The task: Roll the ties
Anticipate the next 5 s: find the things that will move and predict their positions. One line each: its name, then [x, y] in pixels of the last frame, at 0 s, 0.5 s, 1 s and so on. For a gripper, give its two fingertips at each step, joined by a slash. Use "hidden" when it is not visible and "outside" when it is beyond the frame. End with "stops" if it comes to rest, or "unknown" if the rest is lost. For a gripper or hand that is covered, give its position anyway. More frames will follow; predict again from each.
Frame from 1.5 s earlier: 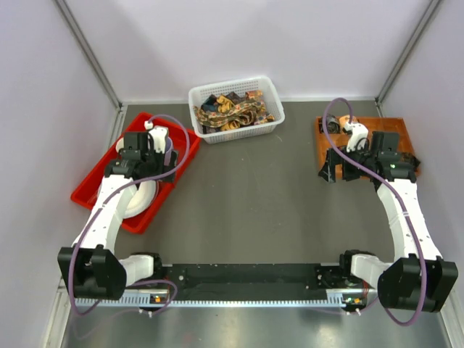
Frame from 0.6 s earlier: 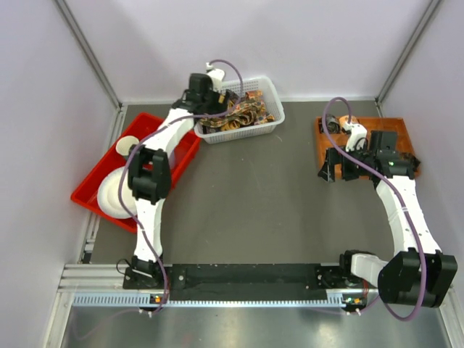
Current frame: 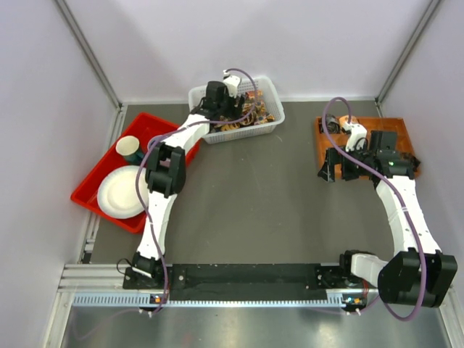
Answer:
floral patterned tie: [229, 115] [230, 111] [231, 107] [232, 101] [242, 130] [252, 162] [246, 182] [234, 185] [231, 188] [246, 190] [261, 192]
robot's left gripper: [224, 103]/[241, 111] [234, 106]/[246, 113] [238, 103]/[238, 103] [232, 73]/[232, 73] [242, 73]/[242, 73] [256, 108]/[256, 108] [242, 154]/[242, 154] [209, 159]/[209, 159] [192, 156]/[206, 163] [187, 169]/[198, 182] [198, 181]/[203, 195]
robot's right gripper: [320, 173]/[342, 169] [319, 173]/[341, 169] [319, 173]/[341, 169] [319, 173]/[340, 169] [321, 169]/[342, 165] [321, 164]/[341, 159] [302, 191]/[317, 183] [268, 209]/[280, 199] [255, 205]/[255, 205] [297, 198]/[297, 198] [336, 204]/[343, 198]

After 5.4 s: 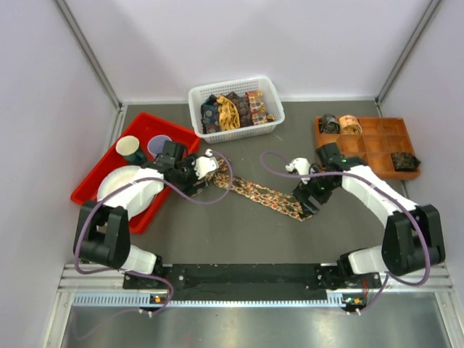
floral patterned tie: [260, 192] [262, 193] [290, 200] [309, 205] [318, 208] [323, 207] [328, 208] [334, 209] stops
robot's left gripper: [191, 174]/[198, 192] [191, 171]/[199, 189] [204, 178]/[209, 196] [203, 184]/[203, 185] [203, 203]/[203, 216] [204, 185]/[208, 209] [210, 171]/[218, 196] [210, 174]/[218, 197] [204, 164]/[217, 186] [219, 166]/[227, 188] [223, 198]/[224, 217]
robot's right gripper: [305, 212]/[316, 196] [304, 206]/[304, 206] [346, 212]/[346, 212] [363, 215]/[363, 215] [382, 214]/[382, 214] [387, 213]/[388, 212] [400, 210]/[400, 210] [415, 209]/[415, 209] [422, 193]/[437, 170] [327, 166]/[340, 146] [280, 197]/[287, 195]

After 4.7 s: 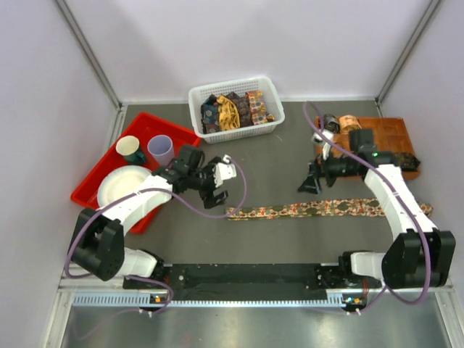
floral patterned tie: [335, 209] [335, 209] [335, 209] [337, 209] [338, 209] [340, 209] [342, 209] stops
robot's left gripper: [221, 180]/[226, 203] [224, 201]/[225, 221] [227, 201]/[229, 218] [226, 208]/[227, 223] [228, 212]/[228, 219] [238, 209]/[239, 214] [249, 208]/[250, 214] [253, 204]/[254, 215] [253, 205]/[254, 215] [252, 200]/[253, 220] [258, 207]/[258, 221]
robot's right gripper: [298, 188]/[308, 176] [278, 199]/[283, 199] [266, 205]/[266, 205] [263, 212]/[263, 212] [263, 213]/[263, 213] [262, 213]/[263, 213] [260, 207]/[266, 207] [263, 205]/[268, 207] [262, 209]/[266, 210] stops

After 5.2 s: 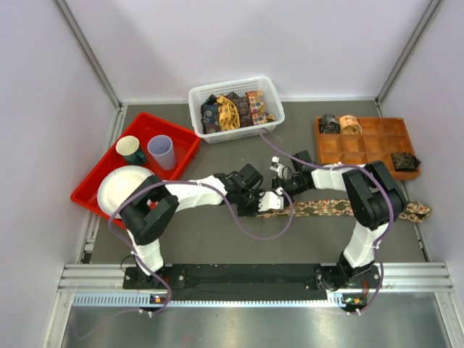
robot's left gripper: [254, 210]/[254, 215] [243, 205]/[242, 221] [246, 202]/[246, 220] [252, 203]/[253, 213] [253, 207]/[253, 212] [253, 205]/[253, 214] [246, 207]/[245, 222] [251, 207]/[251, 214] [261, 208]/[261, 215] stops
robot's right gripper: [264, 211]/[264, 211] [264, 212]/[264, 212] [264, 212]/[264, 212] [264, 212]/[264, 212] [261, 209]/[266, 210] [264, 209]/[264, 209] [264, 209]/[264, 209] [264, 209]/[264, 209] [264, 209]/[264, 209] [265, 208]/[267, 209] [269, 206]/[274, 207]

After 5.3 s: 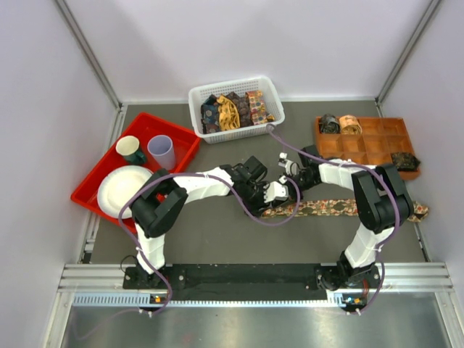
robot's left gripper: [259, 208]/[260, 217] [256, 205]/[257, 220] [256, 205]/[257, 218] [263, 205]/[264, 213] [274, 205]/[275, 215] [272, 207]/[272, 213] [272, 208]/[272, 213] [272, 208]/[272, 213] [272, 206]/[272, 215] [269, 202]/[270, 217] [272, 200]/[273, 218]

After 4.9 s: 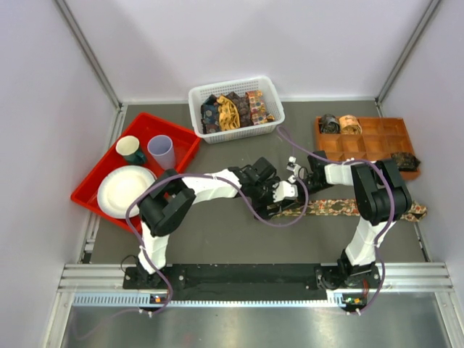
robot's left gripper: [269, 200]/[270, 219] [273, 208]/[273, 214] [272, 206]/[273, 214] [261, 202]/[263, 216] [265, 204]/[266, 216] [274, 203]/[274, 212] stops
robot's right gripper: [279, 209]/[279, 209] [280, 208]/[280, 208] [281, 208]/[281, 208] [282, 208]/[282, 208] [282, 208]/[282, 208] [281, 208]/[281, 208] [281, 208]/[281, 208] [283, 206]/[284, 207] [285, 202]/[290, 205] [284, 202]/[288, 205] [287, 206]/[287, 206]

